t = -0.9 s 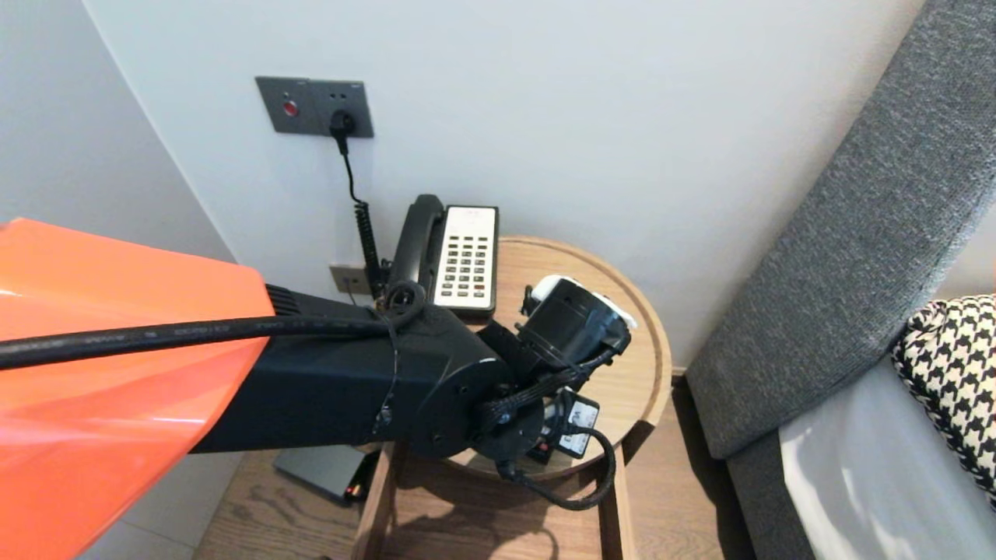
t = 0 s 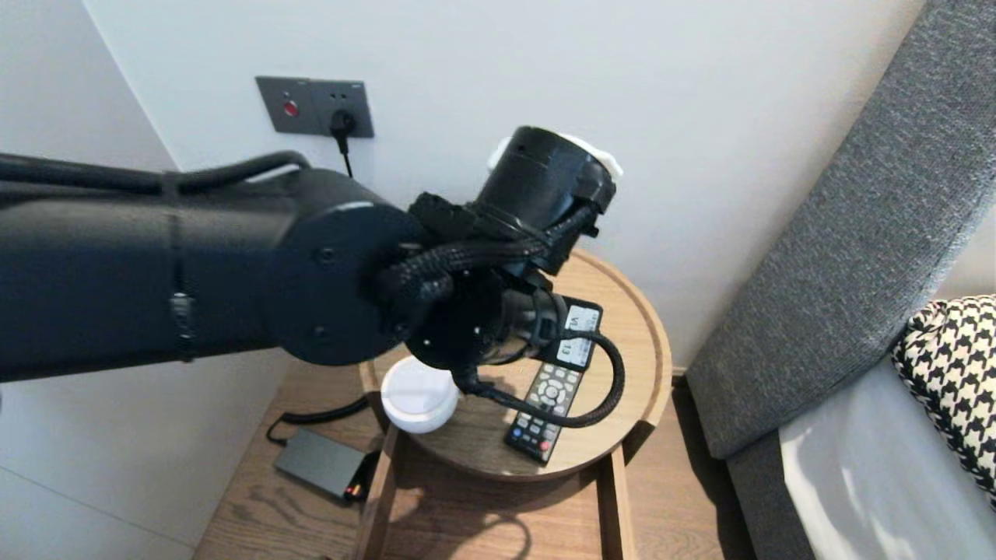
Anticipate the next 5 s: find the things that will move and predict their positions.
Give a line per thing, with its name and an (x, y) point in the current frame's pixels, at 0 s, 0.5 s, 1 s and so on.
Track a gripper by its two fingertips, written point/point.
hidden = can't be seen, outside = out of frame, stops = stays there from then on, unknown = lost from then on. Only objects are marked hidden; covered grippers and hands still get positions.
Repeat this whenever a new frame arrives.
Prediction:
wooden drawer with curved front: (495, 532) (495, 532) (495, 532) (495, 532) (495, 532) (495, 532) (495, 531) (495, 526) (498, 519) (499, 509) (501, 499)
robot's left gripper: (526, 318)/(583, 334) (457, 320)/(458, 320) (300, 484)/(302, 485) outside outside outside outside outside outside (382, 528)/(383, 528) (385, 515)/(387, 516)

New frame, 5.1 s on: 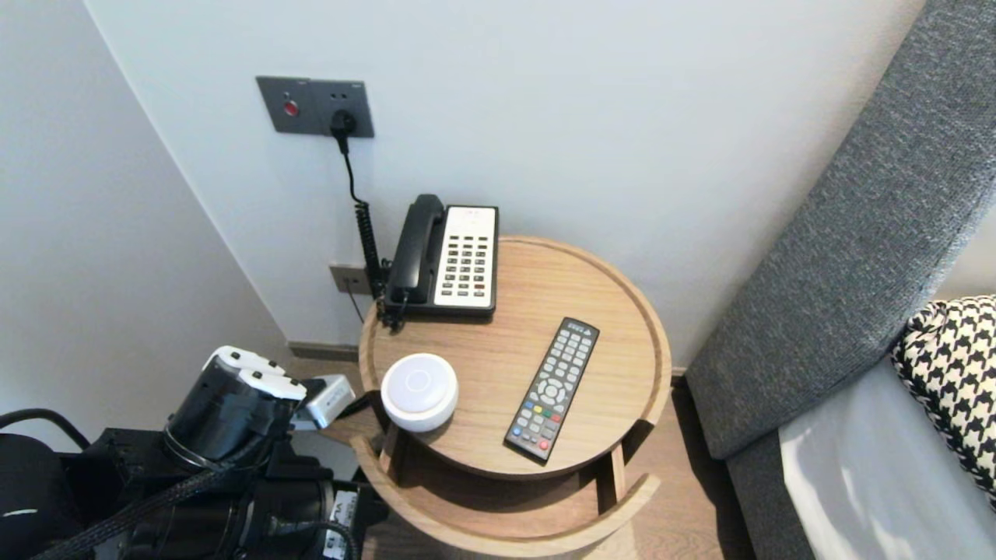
wooden drawer with curved front: (501, 498) (503, 481) (506, 467) (507, 462) stops
robot's left gripper: (387, 513)/(388, 514) (394, 492)/(395, 492) (404, 478)/(406, 478) (411, 471)/(413, 471) (411, 470)/(413, 470) (349, 537)/(351, 537) (265, 518)/(267, 518) (175, 456)/(176, 456) outside outside outside

